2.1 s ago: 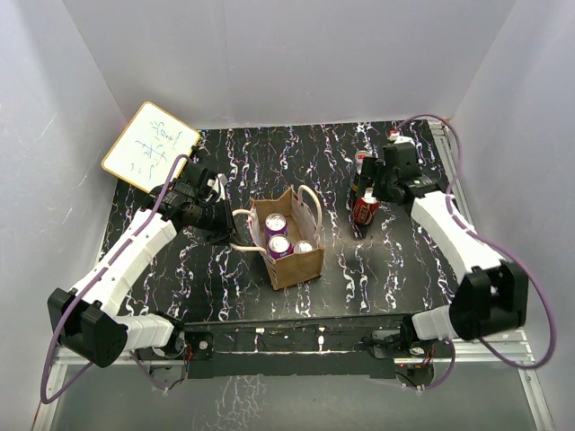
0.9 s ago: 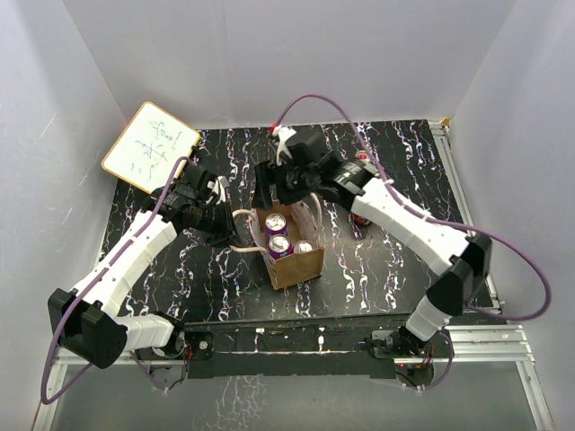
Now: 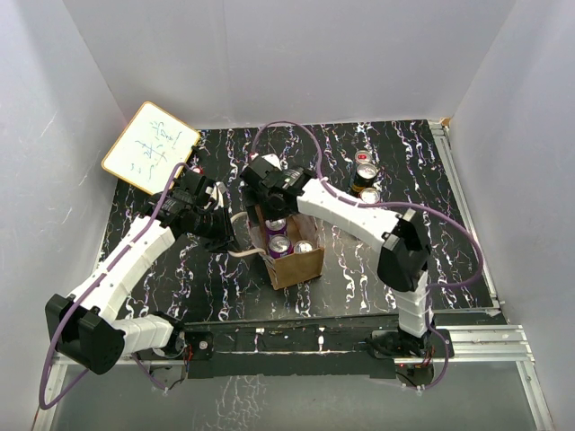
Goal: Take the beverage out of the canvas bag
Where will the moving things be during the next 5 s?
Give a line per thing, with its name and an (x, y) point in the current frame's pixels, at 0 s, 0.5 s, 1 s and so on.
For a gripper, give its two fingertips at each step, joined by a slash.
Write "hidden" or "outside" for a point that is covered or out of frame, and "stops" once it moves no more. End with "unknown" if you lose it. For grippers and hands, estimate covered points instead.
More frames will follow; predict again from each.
purple soda can: (276, 228) (276, 228) (276, 228) (270, 223) (272, 198) (314, 173) (365, 190) (368, 224) (369, 233) stops
robot's right gripper: (259, 222)/(289, 213) (264, 227)/(293, 218) (267, 232)/(289, 224) (258, 223)/(280, 215) (255, 201)/(279, 192) (317, 158)/(348, 153) (369, 218)/(398, 220) (366, 227)/(390, 234) (363, 226)/(386, 229) (361, 224)/(386, 227) (353, 210)/(387, 212)

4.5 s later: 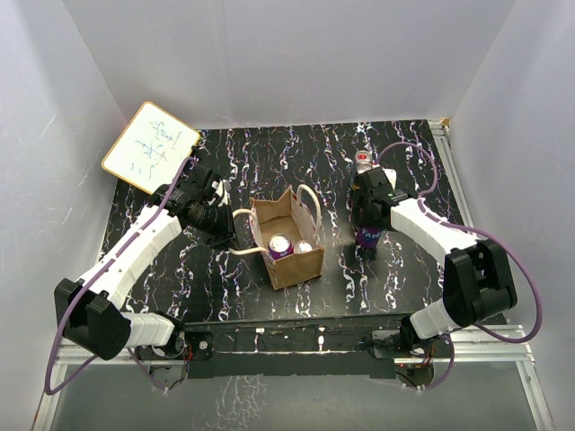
purple soda can: (279, 250) (279, 250) (279, 250) (279, 250) (279, 250) (280, 250) (281, 251) (281, 248) (279, 232) (322, 239) hidden
robot's right gripper: (360, 224)/(387, 227) (353, 208)/(387, 210) (323, 151)/(357, 149) (259, 201)/(285, 189) (264, 234)/(287, 222) (269, 255)/(295, 241) (272, 259)/(295, 246) (271, 254)/(292, 242) (266, 229)/(289, 219) (327, 244)/(353, 238) (357, 257)/(383, 263)

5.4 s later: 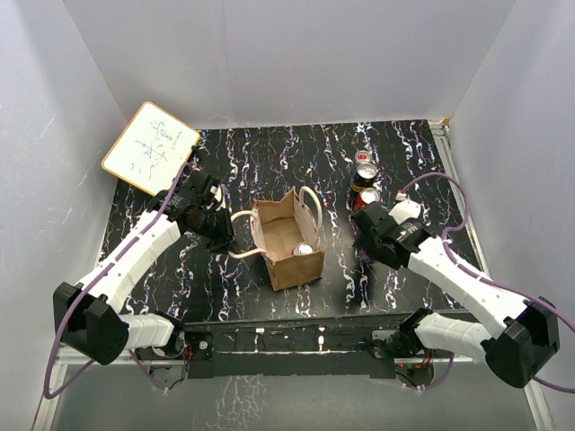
red cola can: (303, 255) (303, 255) (303, 255) (303, 255) (303, 255) hidden hidden hidden hidden hidden (285, 249)
robot's right gripper: (365, 245)/(387, 257) (366, 247)/(389, 258) (362, 249)/(389, 261) (360, 236)/(393, 249) (334, 190)/(368, 189) (263, 206)/(285, 197) (288, 246)/(312, 235) (292, 269)/(319, 249) (296, 269)/(316, 253) (286, 261)/(305, 247) (275, 252)/(296, 240)

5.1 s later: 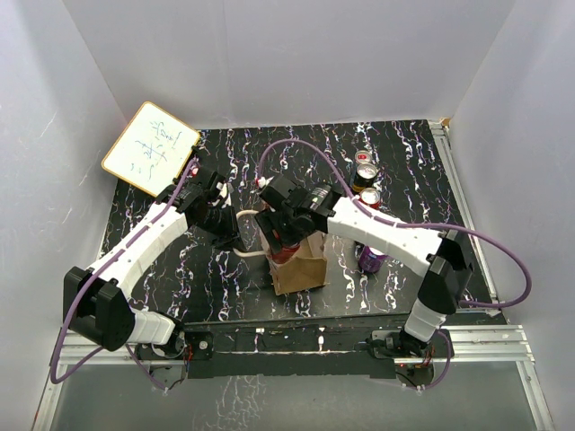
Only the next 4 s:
red cola can: (285, 249) (285, 208) (339, 213) (356, 245) (366, 269) (374, 278) stops
robot's left gripper: (244, 251)/(246, 250) (244, 250)/(246, 249) (246, 251)/(247, 250) (247, 248)/(249, 248) (247, 247)/(248, 246) (246, 248)/(248, 247) (241, 249)/(254, 244) (228, 242)/(258, 233) (191, 176)/(225, 169)
robot's right gripper: (273, 249)/(295, 237) (282, 187)/(309, 176) (337, 214)/(365, 209) (352, 273)/(380, 274) (353, 270)/(379, 278) (368, 271)/(392, 282) (364, 268)/(396, 281) (362, 249)/(397, 261) (391, 166)/(426, 177)

